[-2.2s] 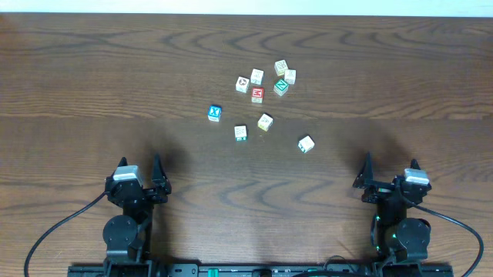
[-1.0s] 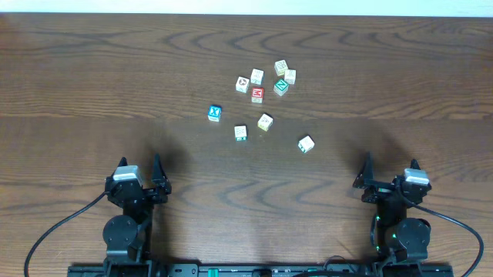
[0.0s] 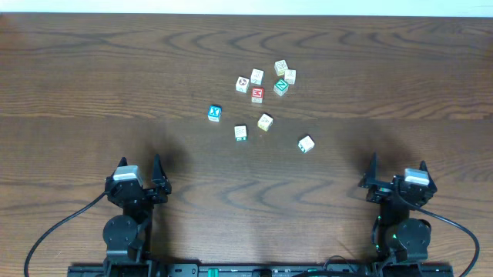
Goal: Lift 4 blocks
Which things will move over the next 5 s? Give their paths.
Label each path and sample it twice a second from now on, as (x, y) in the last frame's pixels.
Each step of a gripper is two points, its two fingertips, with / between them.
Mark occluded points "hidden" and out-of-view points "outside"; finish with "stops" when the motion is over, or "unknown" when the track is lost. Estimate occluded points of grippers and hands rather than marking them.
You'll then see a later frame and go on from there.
robot's right gripper: (375, 154)/(420, 163) (359, 157)/(403, 158) (358, 157)/(402, 157) (358, 157)/(401, 157) (342, 162)/(384, 154) (334, 166)/(373, 155) (333, 158)/(370, 148) (327, 161)/(362, 155) (318, 167)/(350, 160) (313, 157)/(344, 151) (292, 151)/(319, 134)

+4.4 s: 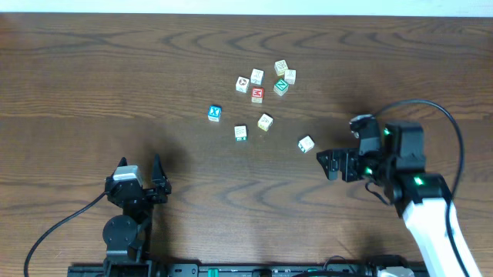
robot's right gripper: (317, 155)/(349, 150) (292, 150)/(320, 134) (296, 146)/(321, 131) (297, 151)/(317, 139) (296, 152)/(312, 142) (299, 151)/(313, 143) (305, 145)/(315, 140) (306, 142)/(314, 140) (305, 146)/(314, 145) (295, 160)/(304, 160) (290, 168)/(299, 168)

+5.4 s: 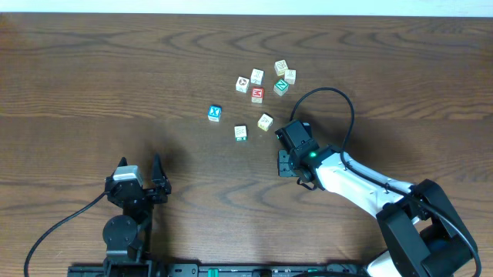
robot's right gripper: (287, 163)/(295, 163) (278, 163)/(297, 163) (285, 166)/(308, 165) (265, 148)/(295, 139) (251, 127)/(278, 107) (254, 129)/(275, 113) (254, 120)/(268, 108) (258, 125)/(269, 116) (263, 122)/(270, 117) (277, 110)/(285, 105) (312, 129)/(322, 128)

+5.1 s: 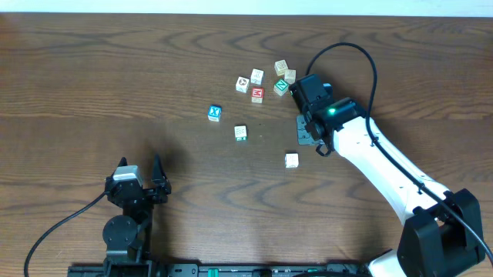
robot's left gripper: (126, 159)/(156, 155) (126, 159)/(156, 155) (126, 159)/(156, 155) (126, 159)/(156, 155) (126, 159)/(156, 155) (126, 159)/(156, 155) (126, 159)/(156, 155) (126, 159)/(156, 155) (125, 159)/(156, 155) (137, 154)/(167, 155) (145, 140)/(175, 142)
robot's right gripper: (314, 131)/(324, 130) (312, 149)/(321, 149) (302, 160)/(311, 159) (300, 157)/(309, 156) (295, 157)/(313, 155) (296, 154)/(313, 152) (286, 141)/(311, 135) (274, 127)/(300, 121) (278, 112)/(300, 107) (341, 106)/(371, 104) (349, 119)/(377, 117)

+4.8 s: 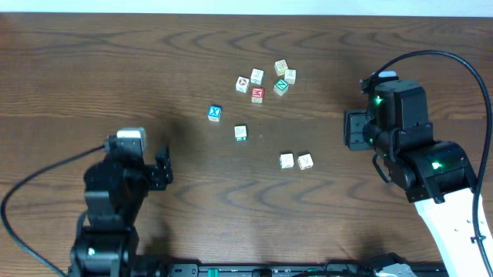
robot's left gripper: (136, 142)/(167, 143) (162, 142)/(189, 145) (208, 139)/(234, 146) (215, 137)/(241, 138) (227, 128)/(252, 128) (232, 129)/(253, 128) (230, 126)/(251, 125) (230, 128)/(250, 127) (230, 126)/(250, 125) (230, 125)/(249, 125) (230, 129)/(248, 128)
robot's right gripper: (347, 118)/(375, 116) (352, 119)/(380, 118) (342, 123)/(368, 124) (338, 123)/(362, 123) (335, 125)/(358, 126) stops

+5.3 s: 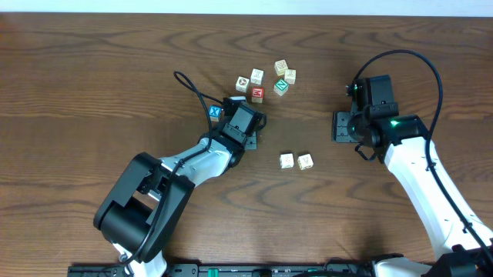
robot's left gripper: (232, 127)/(248, 127) (234, 129)/(244, 129) (251, 144)/(260, 145) (259, 157)/(269, 156) (266, 157)/(275, 157) (270, 157)/(280, 157) (270, 157)/(280, 158) (270, 153)/(283, 154) (265, 151)/(282, 151) (257, 129)/(276, 131) (198, 110)/(217, 108)

